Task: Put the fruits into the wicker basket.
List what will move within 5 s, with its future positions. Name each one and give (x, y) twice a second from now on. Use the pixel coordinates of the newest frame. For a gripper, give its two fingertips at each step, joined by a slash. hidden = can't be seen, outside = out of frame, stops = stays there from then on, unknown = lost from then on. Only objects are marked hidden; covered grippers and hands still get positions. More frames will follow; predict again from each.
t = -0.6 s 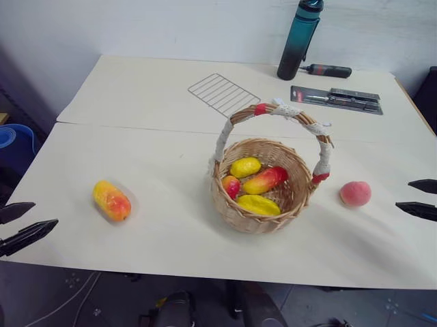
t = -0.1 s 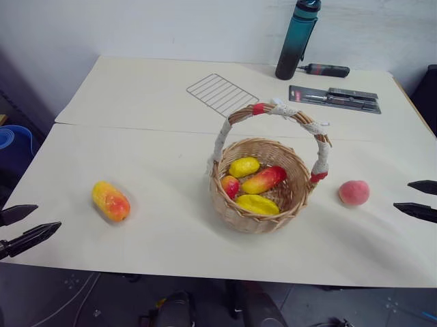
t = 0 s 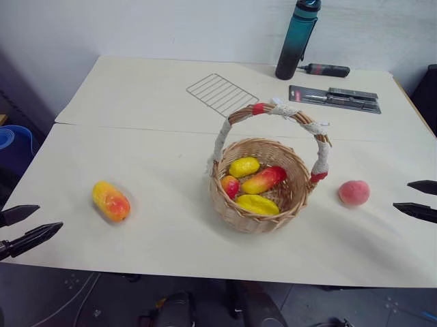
yellow-orange mango: (111, 200) (111, 200) (111, 200) (118, 200) (134, 197) (192, 178) (246, 164) (245, 176) (242, 175) (242, 175) (238, 175)
pink peach: (354, 193) (353, 192) (352, 191) (352, 191) (354, 192) (361, 195) (359, 194) (357, 192) (352, 190) (351, 188) (339, 185)
wicker basket with handle: (266, 173) (265, 172) (264, 171) (264, 171) (266, 171) (273, 171) (269, 167) (265, 170) (262, 169) (261, 169) (257, 168)
left gripper: (40, 206)/(63, 223) (71, 195)/(83, 203) (101, 186)/(104, 187) (115, 187)/(119, 190) (139, 184)/(144, 190) (199, 160)/(208, 180) (247, 142)/(255, 167) (225, 137)/(221, 176) (193, 138)/(177, 188) (209, 124)/(197, 176) (203, 125)/(193, 176)
right gripper: (406, 185)/(393, 204) (382, 105)/(379, 153) (359, 41)/(365, 110) (351, 53)/(355, 117) (344, 68)/(346, 127) (346, 93)/(347, 149) (368, 111)/(360, 161) (392, 155)/(374, 183) (395, 194)/(367, 203) (361, 178)/(339, 181) (347, 174)/(342, 176)

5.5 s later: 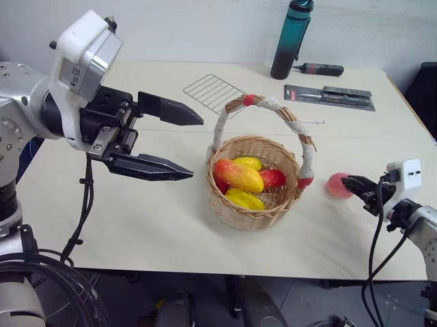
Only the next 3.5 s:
yellow-orange mango: (238, 175) (238, 175) (238, 175) (241, 176) (244, 176) (244, 176) (240, 173) (252, 170)
pink peach: (341, 186) (342, 188) (339, 183) (304, 162) (272, 151) (271, 160) (266, 159) (274, 162)
wicker basket with handle: (257, 168) (257, 168) (257, 168) (260, 169) (264, 170) (264, 169) (259, 167) (271, 166)
left gripper: (203, 123)/(194, 174) (205, 121)/(195, 174) (204, 121)/(194, 173) (203, 117)/(195, 169) (204, 114)/(198, 166) (208, 115)/(199, 167) (214, 114)/(203, 166) (215, 112)/(203, 163)
right gripper: (347, 176)/(340, 178) (351, 176)/(331, 181) (342, 176)/(321, 181) (302, 153)/(290, 167) (287, 143)/(283, 167) (322, 165)/(314, 190) (293, 160)/(280, 178) (294, 166)/(290, 171)

